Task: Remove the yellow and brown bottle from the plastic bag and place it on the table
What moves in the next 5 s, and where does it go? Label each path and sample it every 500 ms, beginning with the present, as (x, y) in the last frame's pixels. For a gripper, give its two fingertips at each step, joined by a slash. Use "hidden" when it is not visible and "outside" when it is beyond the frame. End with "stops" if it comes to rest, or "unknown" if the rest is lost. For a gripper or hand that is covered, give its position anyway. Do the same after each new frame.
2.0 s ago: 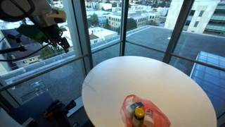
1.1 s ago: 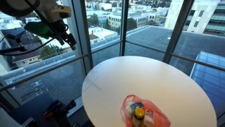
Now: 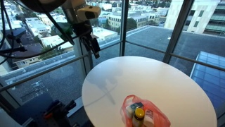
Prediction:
yellow and brown bottle: (138, 119) (138, 119) (138, 119) (138, 119) (138, 119) (138, 119) (138, 119) (138, 119) (138, 118) (137, 113) (134, 98)
white labelled container: (149, 118) (149, 118) (149, 118) (149, 118) (149, 118) (149, 118) (149, 118) (149, 118) (148, 118) (147, 119) (144, 118)
gripper: (97, 58)/(89, 51) (109, 70)/(102, 60) (110, 72)/(103, 61) (119, 82)/(112, 68) (131, 102)/(125, 83) (140, 118)/(134, 97) (144, 121)/(138, 101) (145, 123)/(139, 104) (142, 121)/(137, 107) (143, 115)/(140, 107) (141, 96)/(138, 89)

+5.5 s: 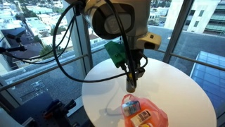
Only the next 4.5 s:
yellow and brown bottle: (131, 83) (124, 81) (116, 80) (111, 80) (111, 81) (112, 81) stops
gripper: (135, 81)/(131, 75) (131, 79)/(128, 74) (119, 76)/(115, 71) (114, 77)/(110, 73) (114, 79)/(110, 76) (116, 80)/(112, 76) (117, 73)/(109, 67) (112, 65)/(104, 59) (109, 57)/(101, 51) (103, 50)/(95, 44)

